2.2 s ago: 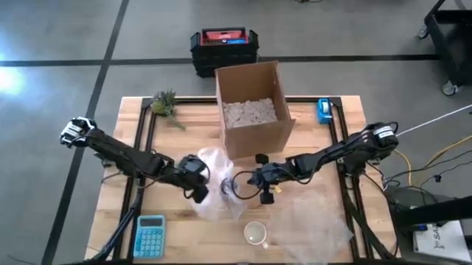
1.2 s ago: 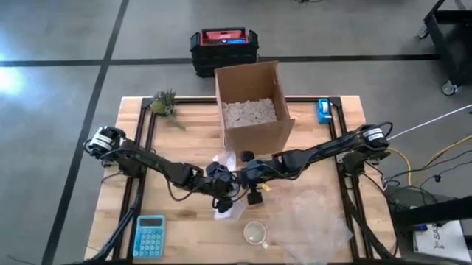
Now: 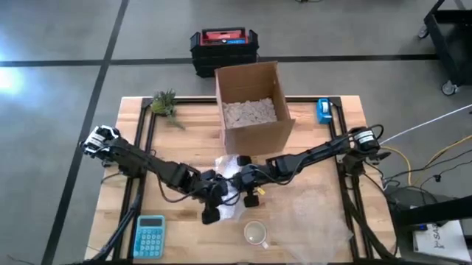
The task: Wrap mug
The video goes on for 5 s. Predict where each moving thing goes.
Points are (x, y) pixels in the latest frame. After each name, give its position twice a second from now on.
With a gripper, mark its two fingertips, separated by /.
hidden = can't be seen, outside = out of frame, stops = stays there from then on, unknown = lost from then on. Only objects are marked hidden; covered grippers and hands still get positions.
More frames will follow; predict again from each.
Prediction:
bubble wrap sheet: (229, 188) (229, 188) (229, 188) (229, 188) (230, 191) (231, 193) (232, 192) (232, 193) (230, 194) stops
left gripper: (223, 187)/(224, 197) (225, 182)/(227, 191) (226, 183)/(227, 189) (224, 182)/(225, 187) (225, 182)/(227, 186) (227, 181)/(229, 185) (227, 181)/(229, 185) (227, 181)/(229, 185) (226, 182)/(227, 186) (226, 186)/(228, 193) (230, 187)/(232, 192)
right gripper: (230, 183)/(232, 188) (230, 183)/(231, 188) (229, 183)/(230, 189) (226, 185)/(227, 191) (226, 185)/(228, 191) (226, 185)/(228, 190) (235, 171)/(236, 181) (230, 180)/(232, 188) (227, 185)/(229, 189) stops

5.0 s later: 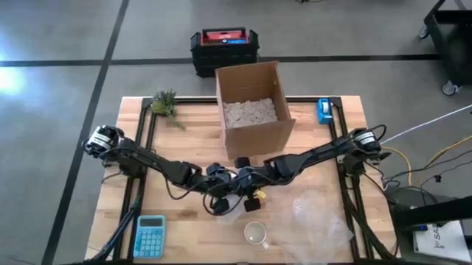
left gripper: (230, 187)/(232, 192) (229, 187)/(231, 192) (225, 187)/(226, 193) (218, 187)/(219, 195) (222, 187)/(223, 194) (224, 185)/(226, 191) (223, 182)/(224, 189) (226, 185)/(228, 189) stops
right gripper: (230, 185)/(232, 191) (230, 180)/(232, 188) (227, 184)/(228, 189) (225, 185)/(226, 189) (225, 186)/(227, 191) (225, 188)/(227, 192) (226, 187)/(228, 192) (238, 178)/(241, 187) (235, 176)/(237, 185) (231, 180)/(233, 187) (230, 183)/(231, 188)

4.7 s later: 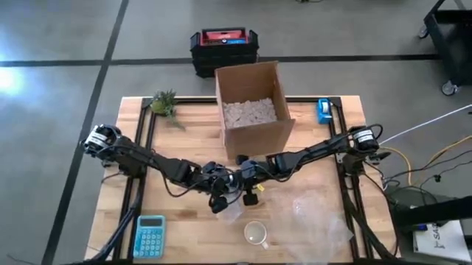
left gripper: (226, 185)/(228, 189) (228, 182)/(229, 188) (230, 183)/(231, 188) (231, 184)/(232, 188) (230, 185)/(231, 190) (228, 187)/(229, 194) (226, 189)/(227, 197) (230, 188)/(231, 195) (229, 187)/(231, 194) (220, 187)/(222, 195) (220, 195)/(221, 202)
right gripper: (229, 183)/(231, 188) (230, 184)/(232, 188) (239, 177)/(241, 185) (239, 177)/(240, 186) (235, 181)/(236, 188) (233, 183)/(235, 189) (232, 186)/(233, 191) stops

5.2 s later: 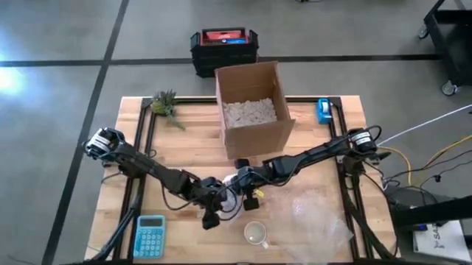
left gripper: (222, 199)/(223, 205) (223, 192)/(225, 197) (225, 192)/(226, 196) (227, 191)/(228, 195) (227, 190)/(229, 195) (228, 189)/(229, 194) (228, 188)/(229, 193) (227, 189)/(229, 193) (224, 191)/(226, 195) (223, 189)/(225, 193) (223, 187)/(224, 191)

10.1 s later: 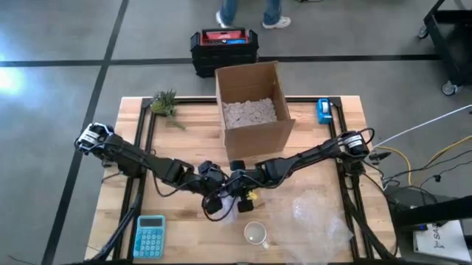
right gripper: (224, 187)/(226, 191) (225, 186)/(226, 191) (225, 185)/(226, 190) (227, 185)/(229, 190) (229, 186)/(231, 192) (228, 187)/(229, 192) (227, 185)/(229, 191) (231, 183)/(233, 190) (233, 191)/(237, 199) (228, 192)/(231, 197) (227, 192)/(230, 197)

